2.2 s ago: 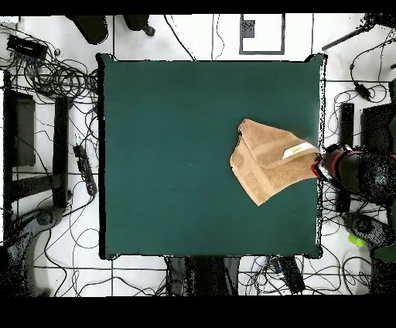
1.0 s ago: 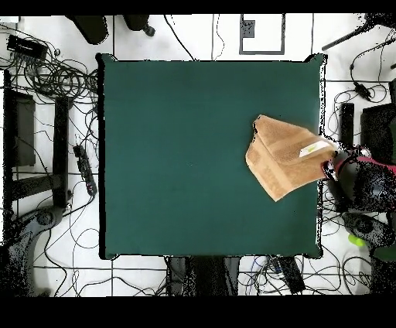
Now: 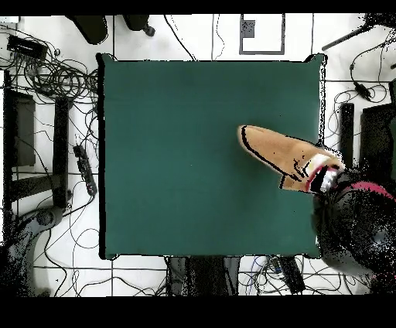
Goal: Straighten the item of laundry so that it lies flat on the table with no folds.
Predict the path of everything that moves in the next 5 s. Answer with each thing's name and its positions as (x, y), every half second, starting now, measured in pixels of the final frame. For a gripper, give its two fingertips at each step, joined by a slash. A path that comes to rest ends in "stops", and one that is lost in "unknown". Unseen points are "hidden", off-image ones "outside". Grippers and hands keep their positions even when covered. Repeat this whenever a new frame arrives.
tan towel: (288, 158) (306, 158) (272, 151) (259, 148) (262, 149) (262, 149) (264, 151) (272, 158) (293, 177) (302, 180) (297, 171)
gripper: (337, 168)/(337, 168) (320, 172)/(320, 172) (291, 171)/(291, 171) (265, 160)/(265, 160) (256, 165)/(256, 165) (253, 165)/(253, 165) (277, 172)/(277, 172) (305, 190)/(305, 190) (350, 206)/(350, 206) (363, 202)/(363, 202) (356, 179)/(356, 179)

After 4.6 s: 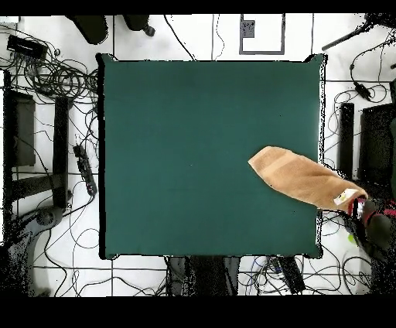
tan towel: (304, 179) (295, 168) (289, 166) (284, 166) (280, 170) (273, 170) (263, 169) (243, 167) (240, 162) (250, 163) (269, 167)
gripper: (364, 197)/(364, 197) (340, 169)/(340, 169) (312, 168)/(312, 168) (314, 182)/(314, 182) (295, 195)/(295, 195) (283, 196)/(283, 196) (279, 193)/(279, 193) (238, 192)/(238, 192) (237, 183)/(237, 183) (269, 161)/(269, 161) (311, 175)/(311, 175)

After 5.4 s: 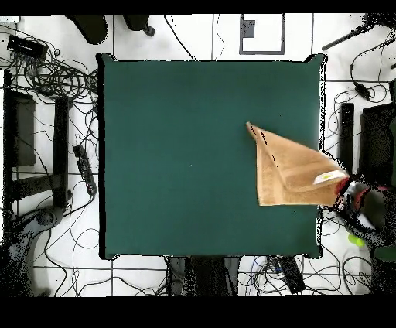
tan towel: (291, 174) (299, 161) (302, 153) (302, 142) (298, 135) (304, 142) (304, 148) (297, 147) stops
gripper: (345, 186)/(345, 186) (361, 169)/(361, 169) (362, 152)/(362, 152) (353, 137)/(353, 137) (322, 131)/(322, 131) (332, 142)/(332, 142) (328, 160)/(328, 160) (337, 165)/(337, 165) (320, 157)/(320, 157) (289, 160)/(289, 160) (284, 155)/(284, 155)

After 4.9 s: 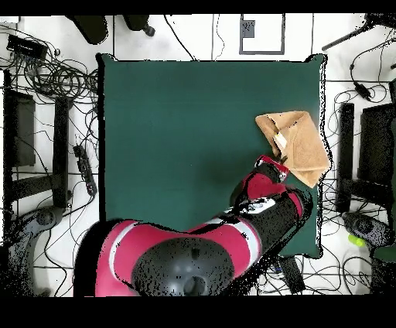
tan towel: (297, 144) (291, 147) (276, 155) (260, 159) (244, 158) (246, 152) (255, 145) (262, 137) (257, 141) (244, 149) (234, 134)
gripper: (284, 155)/(284, 155) (263, 158)/(263, 158) (242, 168)/(242, 168) (226, 169)/(226, 169) (215, 159)/(215, 159) (217, 146)/(217, 146) (230, 133)/(230, 133) (246, 136)/(246, 136) (234, 135)/(234, 135) (217, 143)/(217, 143) (219, 125)/(219, 125)

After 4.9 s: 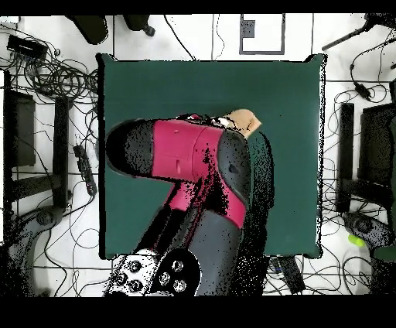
tan towel: (235, 137) (228, 124) (224, 121) (226, 123) hidden (249, 101) hidden (229, 84) (222, 85) (205, 84) (180, 84)
gripper: (220, 133)/(220, 133) (215, 117)/(215, 117) (213, 117)/(213, 117) (215, 116)/(215, 116) (216, 109)/(216, 109) (240, 89)/(240, 89) (230, 76)/(230, 76) (206, 78)/(206, 78) (199, 75)/(199, 75) (187, 76)/(187, 76) (167, 76)/(167, 76)

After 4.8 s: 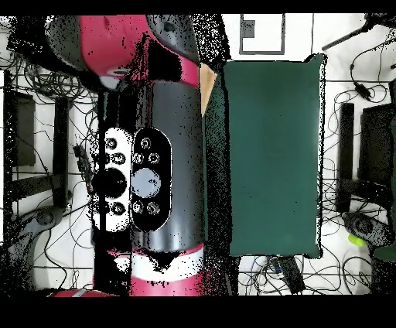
tan towel: (185, 84) (173, 84) (203, 84) (234, 83) (262, 84) (260, 92) (200, 111) (242, 105) (250, 108) (223, 112) (219, 109)
gripper: (176, 77)/(176, 77) (158, 71)/(158, 71) (147, 59)/(147, 59) (185, 43)/(185, 43) (303, 65)/(303, 65) (275, 83)/(275, 83) (209, 105)/(209, 105) (256, 96)/(256, 96) (257, 106)/(257, 106) (223, 113)/(223, 113) (220, 107)/(220, 107)

